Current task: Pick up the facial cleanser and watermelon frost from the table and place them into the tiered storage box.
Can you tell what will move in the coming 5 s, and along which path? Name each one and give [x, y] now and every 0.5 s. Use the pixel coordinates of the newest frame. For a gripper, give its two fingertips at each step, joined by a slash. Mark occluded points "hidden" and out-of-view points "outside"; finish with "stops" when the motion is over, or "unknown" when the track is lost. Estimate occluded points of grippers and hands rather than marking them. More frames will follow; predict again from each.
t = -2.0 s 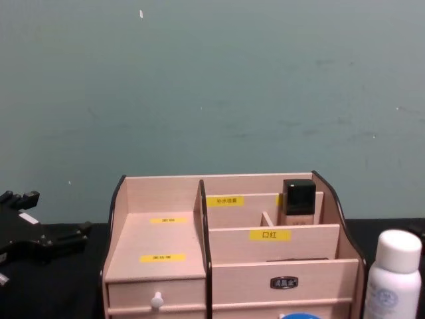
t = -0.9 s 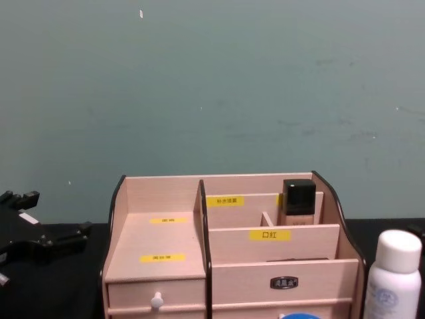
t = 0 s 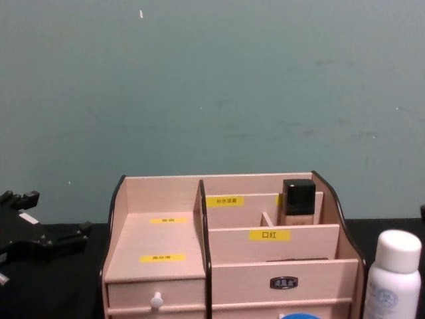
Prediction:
robot's right gripper: outside outside outside outside outside [400, 314]/outside [373, 305]/[411, 278] [353, 300]/[392, 274] [343, 300]/[381, 273] [346, 297]/[378, 275] [350, 294]/[374, 277]

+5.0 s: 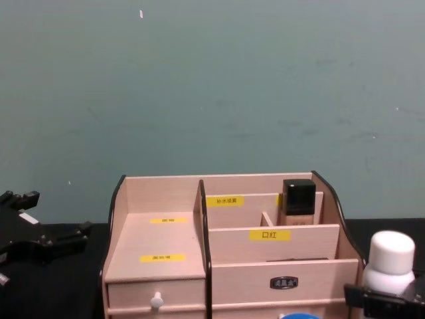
white spray bottle: [386, 304] [393, 300] [405, 255] [358, 215] [312, 174] [276, 156] [258, 156] [249, 155] [247, 157] [248, 166] [249, 176]
robot's right gripper: [350, 294]/[374, 277] [358, 289]/[381, 272] [368, 242]/[391, 226] [336, 180]/[359, 168] [276, 149]/[301, 139] [245, 142]/[270, 133] [227, 141]/[251, 132] [218, 144]/[243, 135] [219, 144]/[243, 134] [220, 155]/[245, 146] [222, 164]/[246, 154]

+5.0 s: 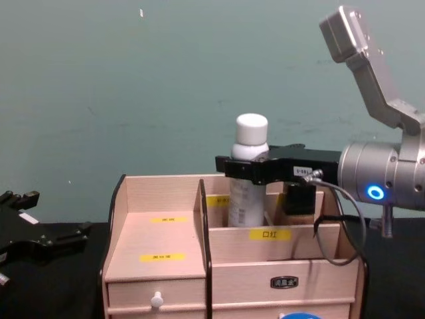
white spray bottle: [249, 175] [250, 186] [249, 197] [246, 202] stops
robot's right gripper: [222, 163]/[246, 154] [223, 174]/[246, 165] [222, 186]/[245, 176] [220, 185]/[247, 174] [215, 188]/[254, 172] [238, 182]/[276, 161] [285, 185]/[324, 161] [325, 274]/[365, 246] outside/[369, 299] outside/[351, 314] outside

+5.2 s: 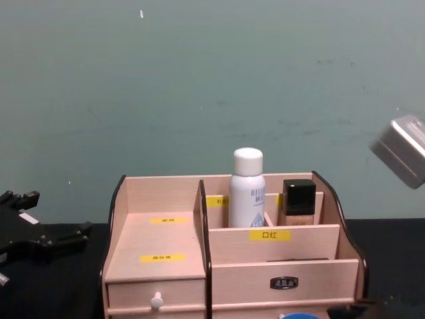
clear jar with blue lid: [297, 318] [297, 318] [297, 318] [297, 318] [297, 318] [297, 318] [296, 318] [293, 318] [272, 310] [212, 267] [172, 235]
robot's right gripper: outside/[334, 318] outside outside/[329, 318] outside/[330, 318] outside outside outside outside [272, 315]/[301, 282] [200, 266]/[233, 234] [158, 231]/[193, 206]

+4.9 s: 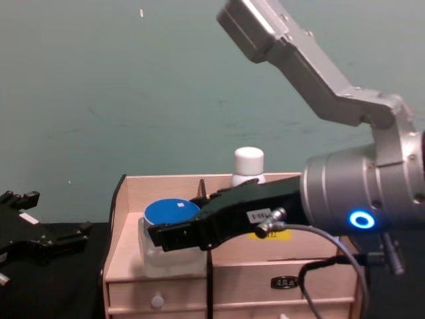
clear jar with blue lid: [173, 239] [169, 222] [170, 222] [172, 227] [171, 230] stops
robot's right gripper: [159, 234]/[195, 208] [155, 218]/[189, 195] [156, 216]/[190, 194] [158, 223]/[191, 201] [157, 225]/[193, 202] [153, 226]/[200, 196] [154, 197]/[203, 167] [176, 152]/[228, 126] [248, 118]/[302, 97] [361, 110]/[420, 91] [396, 179]/outside

